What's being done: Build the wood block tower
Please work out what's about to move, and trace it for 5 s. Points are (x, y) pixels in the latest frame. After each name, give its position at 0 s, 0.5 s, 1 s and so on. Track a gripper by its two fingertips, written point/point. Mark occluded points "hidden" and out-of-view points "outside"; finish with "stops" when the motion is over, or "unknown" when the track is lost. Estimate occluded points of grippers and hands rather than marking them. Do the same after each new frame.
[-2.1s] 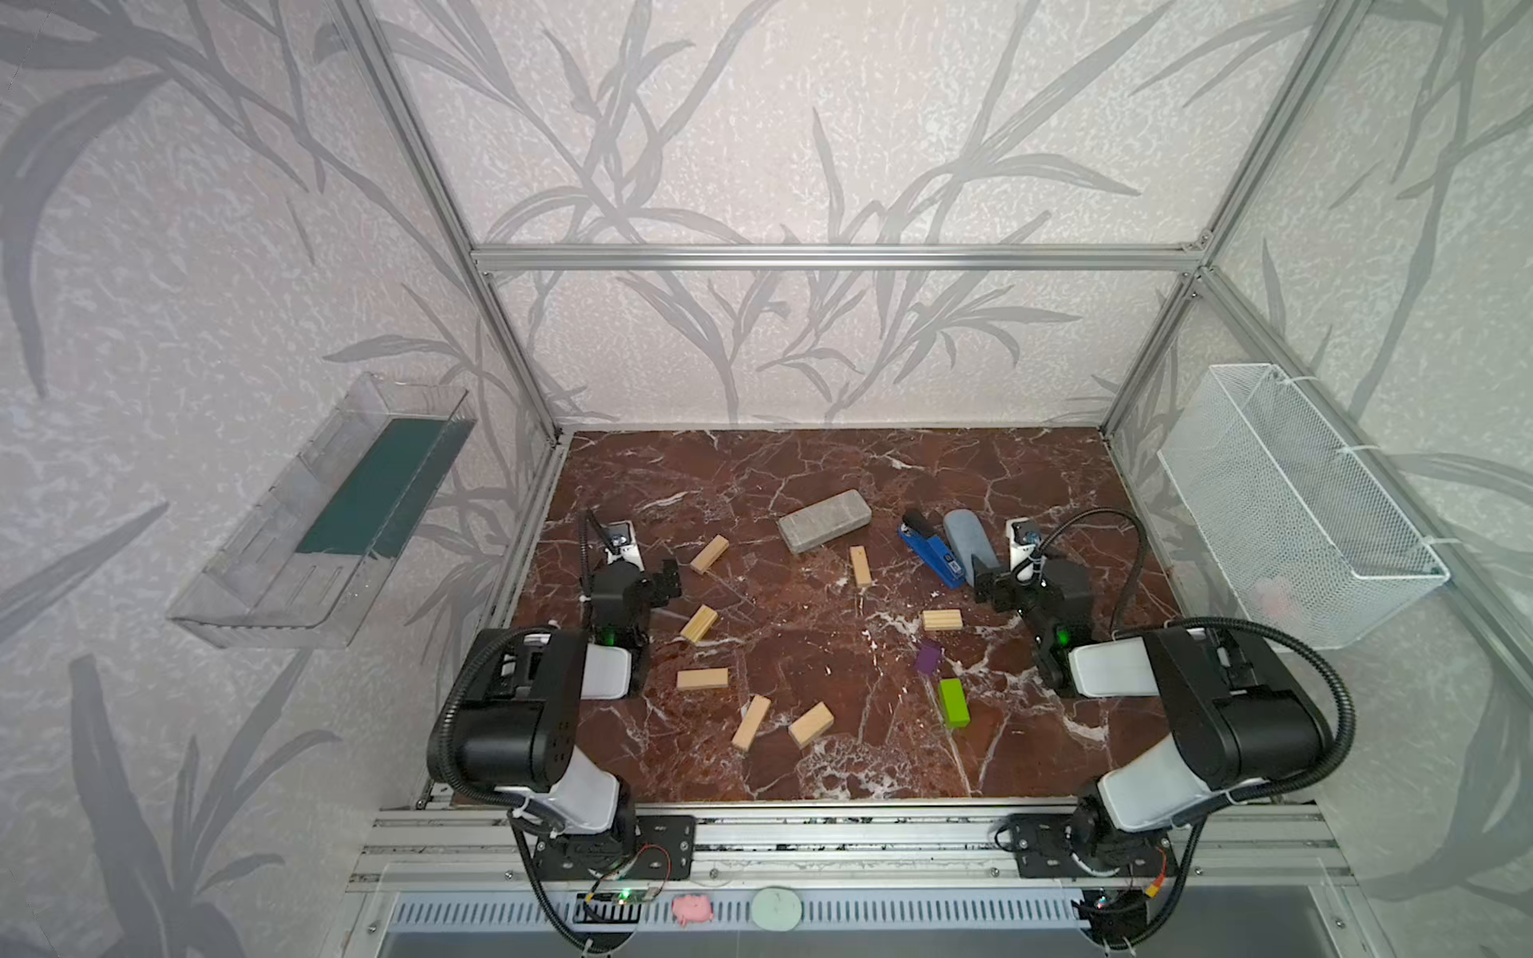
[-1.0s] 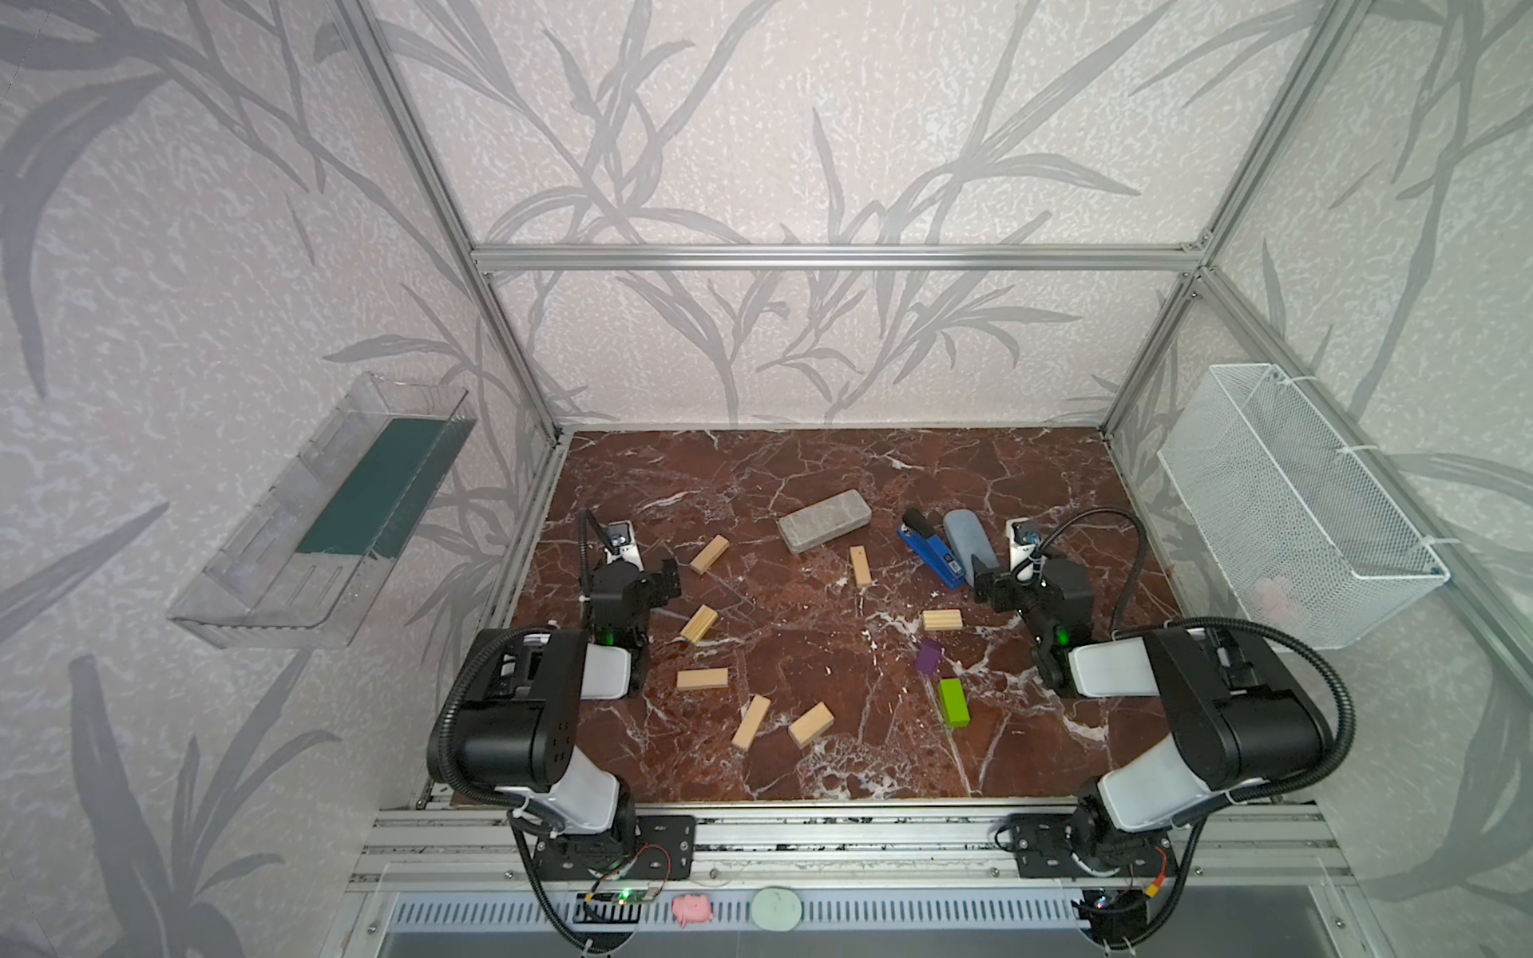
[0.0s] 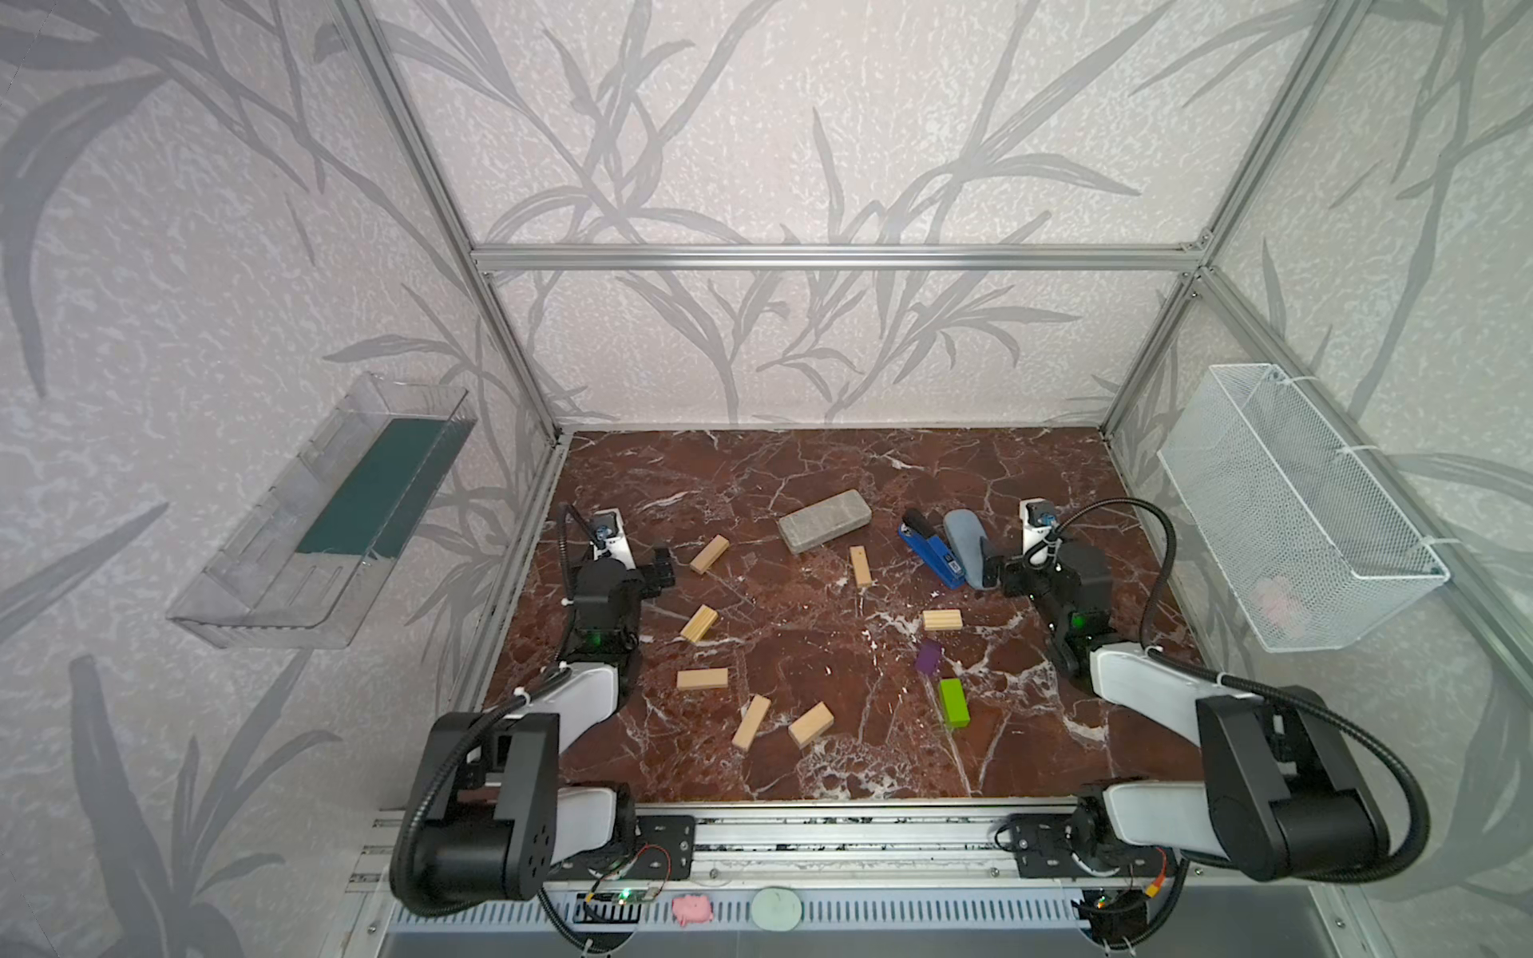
wooden block: (709, 553) (709, 553) (709, 553) hidden (709, 553) (711, 555) (721, 561) (725, 564) (737, 581) (768, 612) (793, 626)
robot's left gripper: (593, 546)/(655, 537) (605, 538)/(660, 517) (638, 558)/(688, 533) (673, 547)/(726, 532) (693, 534)/(741, 526) (709, 544)/(747, 536) (718, 556)/(749, 551) (720, 562)/(741, 559) (734, 577)/(746, 577) (762, 617)/(773, 617) (795, 633)/(806, 634)
robot's right gripper: (983, 539)/(1043, 530) (995, 533)/(1048, 546) (935, 564)/(983, 568) (863, 621)/(910, 598) (848, 621)/(894, 591) (846, 624)/(892, 591) (847, 624)/(892, 591) (847, 623)/(893, 590) (848, 622)/(894, 590) (864, 632)/(913, 605) (891, 644)/(941, 625)

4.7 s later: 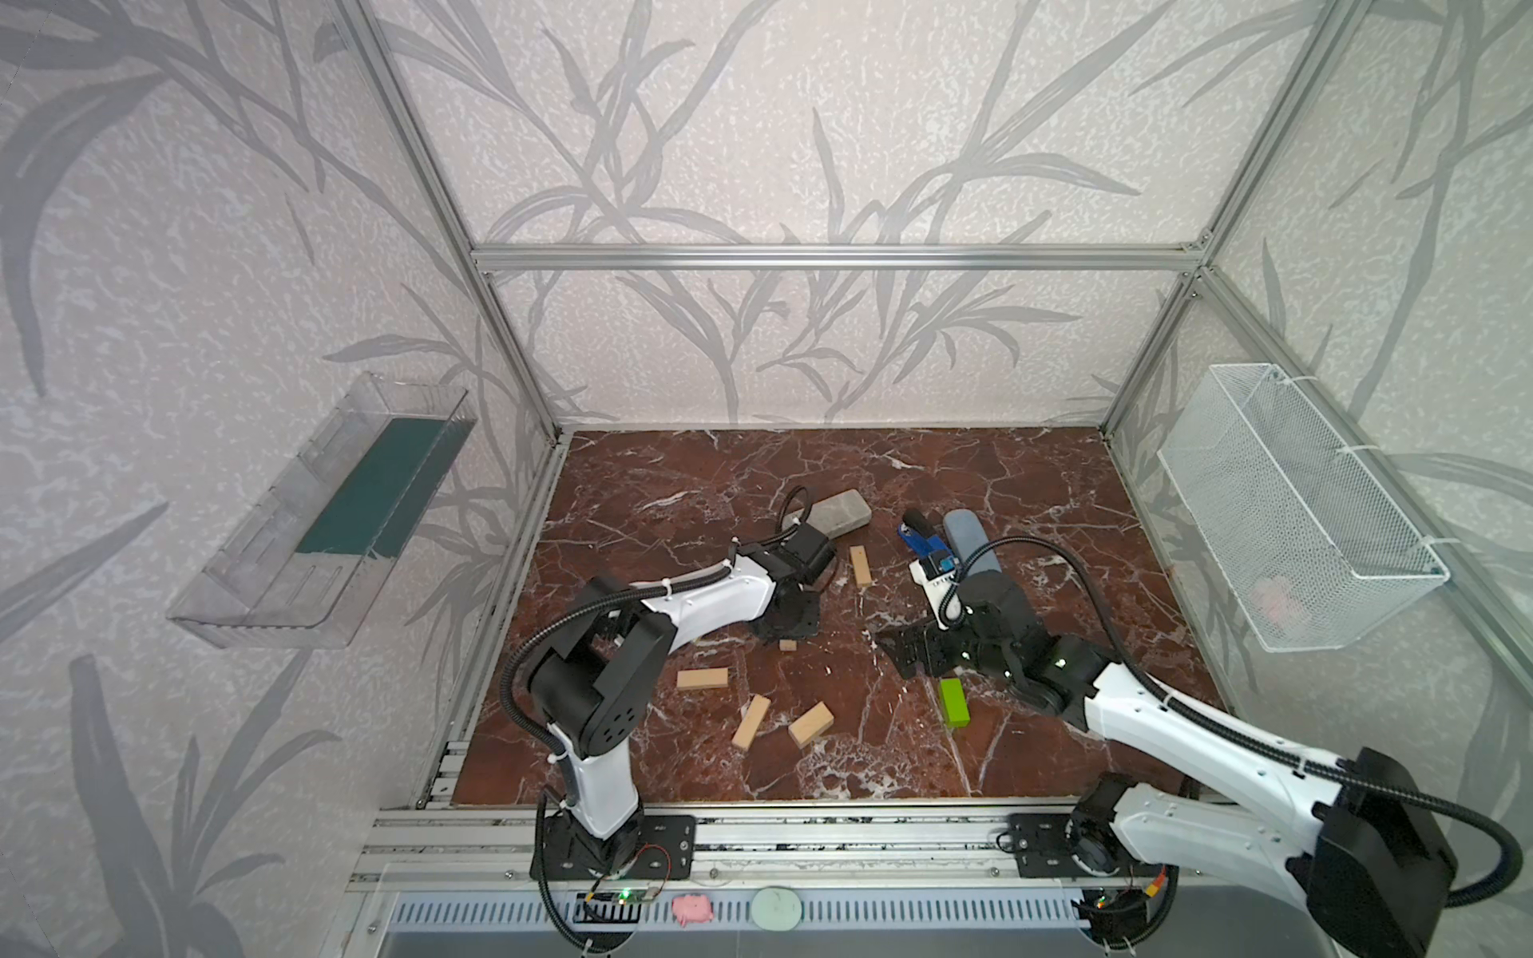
robot's left gripper: (785, 627)/(796, 627) (799, 631)/(809, 631) (803, 627)/(814, 627) (798, 625)/(821, 625) (786, 595)/(825, 594) (741, 609)/(798, 607) (717, 615)/(776, 605) (721, 612)/(779, 598) (725, 614)/(782, 600) stops
robot's right gripper: (878, 637)/(927, 614) (898, 648)/(948, 631) (898, 649)/(948, 634) (899, 650)/(948, 633) (893, 632)/(943, 614) (868, 594)/(922, 580) (840, 565)/(879, 554) (857, 573)/(887, 566) (852, 571)/(875, 565) (854, 573)/(867, 569) (859, 611)/(873, 608)

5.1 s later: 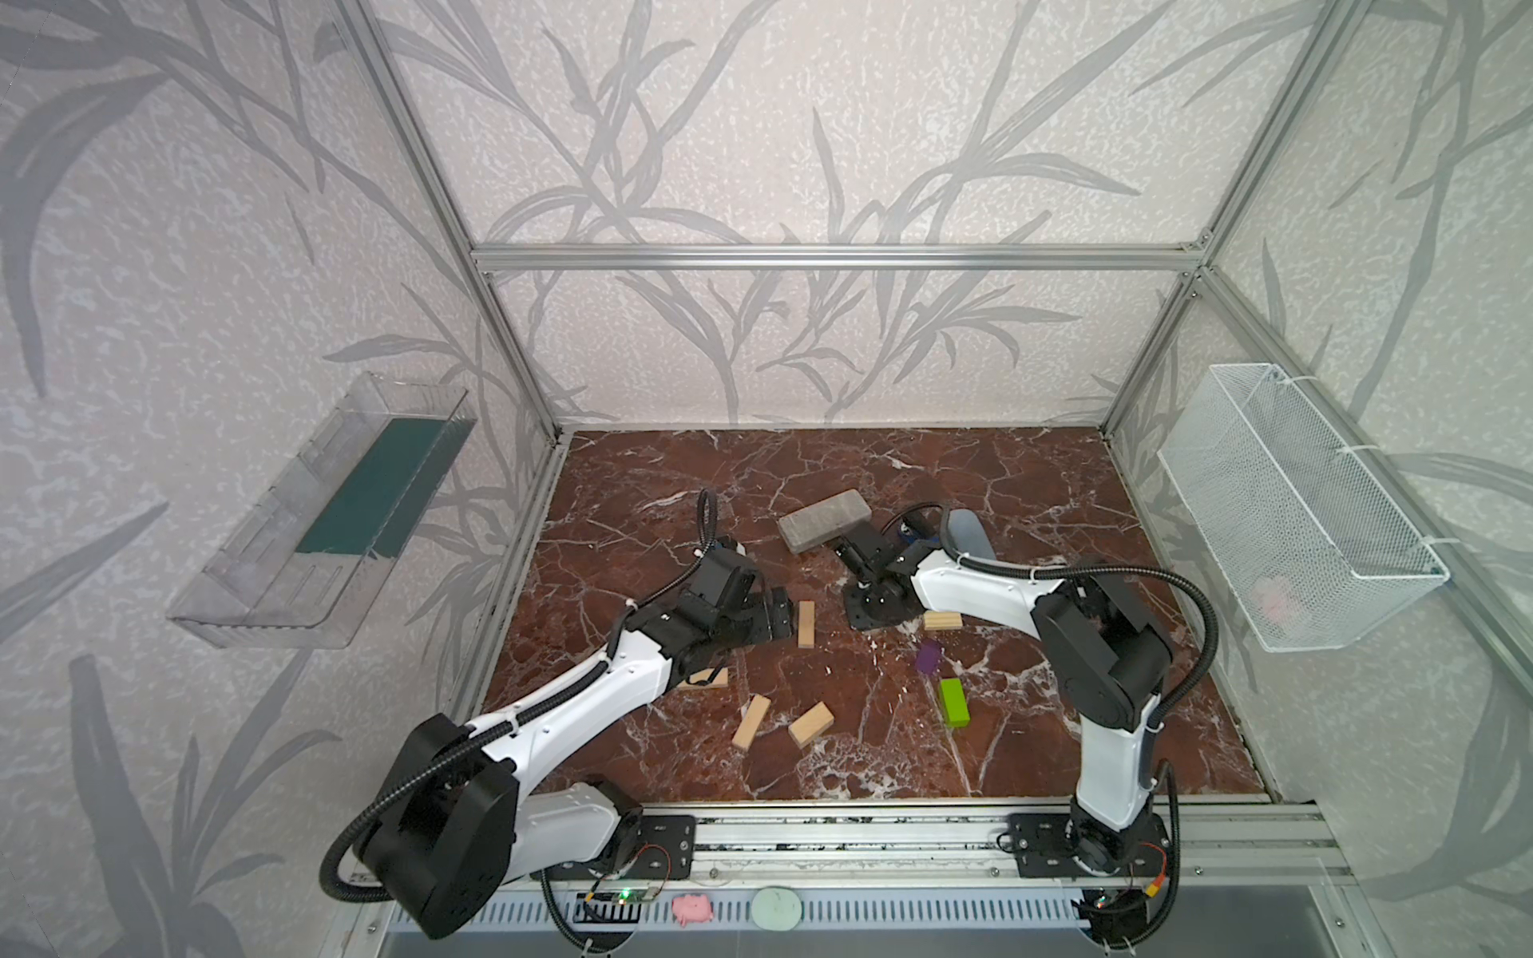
robot's right gripper: (857, 617)/(872, 615) (840, 633)/(856, 632) (832, 628)/(848, 628) (833, 623)/(857, 624) (835, 624)/(854, 625) (840, 629)/(854, 630) (837, 628)/(844, 629) (830, 626)/(837, 627) stops

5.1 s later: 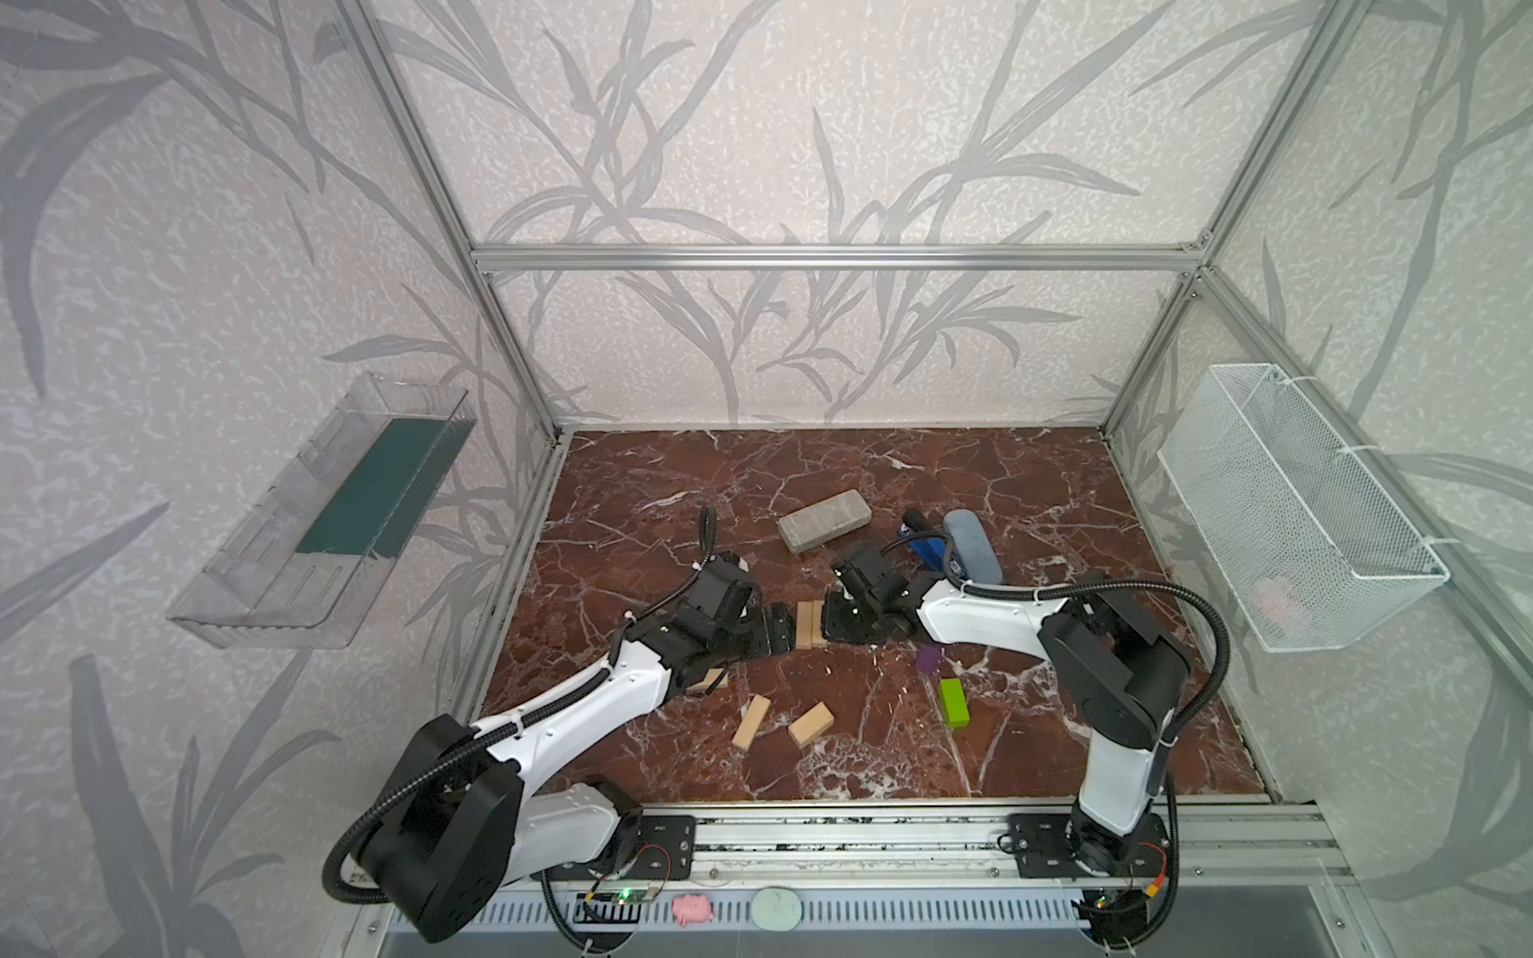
robot's left gripper: (740, 635)/(793, 624) (740, 633)/(793, 622) (740, 633)/(793, 622) (735, 634)/(789, 622) (705, 667)/(758, 648) (692, 701)/(741, 670) (694, 699)/(739, 668) (706, 676)/(741, 656) (722, 659)/(747, 650) stops
robot's right gripper: (820, 627)/(827, 628) (820, 629)/(827, 630) (821, 630)/(828, 631) (823, 615)/(838, 615) (832, 659)/(856, 648) (825, 676)/(852, 651) (824, 666)/(855, 640) stops

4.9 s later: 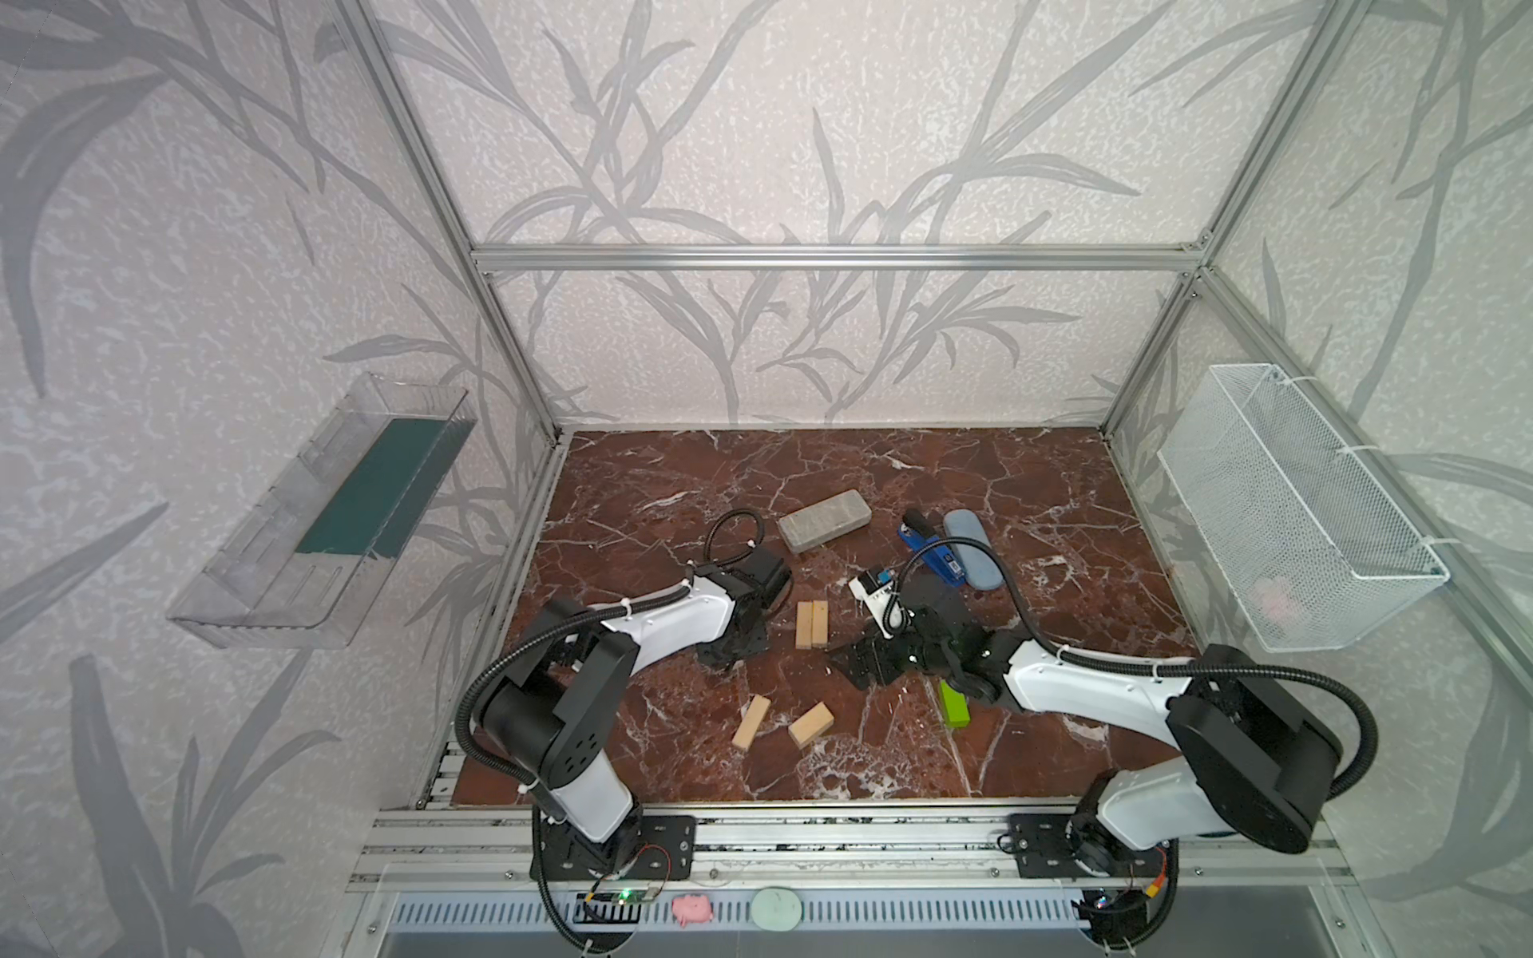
robot's left gripper: (722, 652)/(739, 647) (734, 650)/(746, 647) (768, 636)/(779, 636) (795, 623)/(806, 624) stops
robot's right gripper: (827, 657)/(863, 632) (827, 655)/(865, 629) (846, 641)/(886, 619) (853, 636)/(893, 614) stops

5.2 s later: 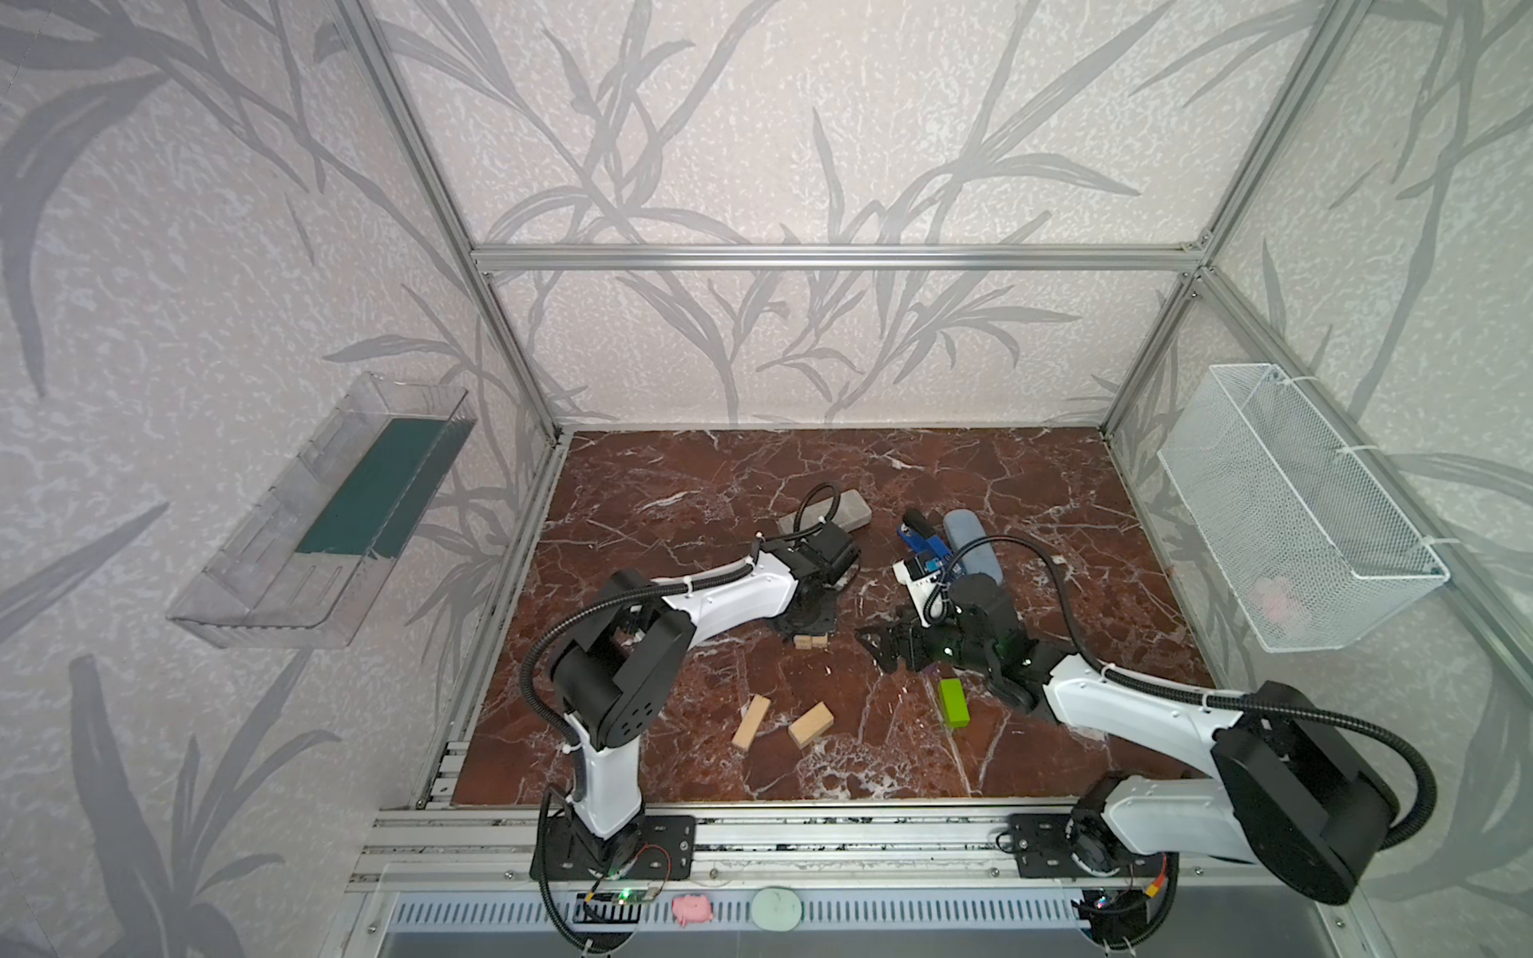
robot's left gripper: (798, 623)/(814, 623) (799, 622)/(815, 623) (798, 622)/(817, 622) (793, 612)/(821, 612) (748, 611)/(786, 609) (675, 634)/(719, 627) (642, 653)/(691, 640) (630, 656)/(682, 639) (616, 658)/(671, 637) stops
robot's right gripper: (857, 633)/(895, 612) (857, 633)/(896, 612) (857, 632)/(896, 611) (856, 633)/(896, 612) (847, 639)/(888, 619) (785, 701)/(829, 673) (745, 726)/(787, 699) (737, 729)/(774, 706) (712, 729)/(744, 706) (732, 737)/(757, 714) (741, 725)/(754, 712)

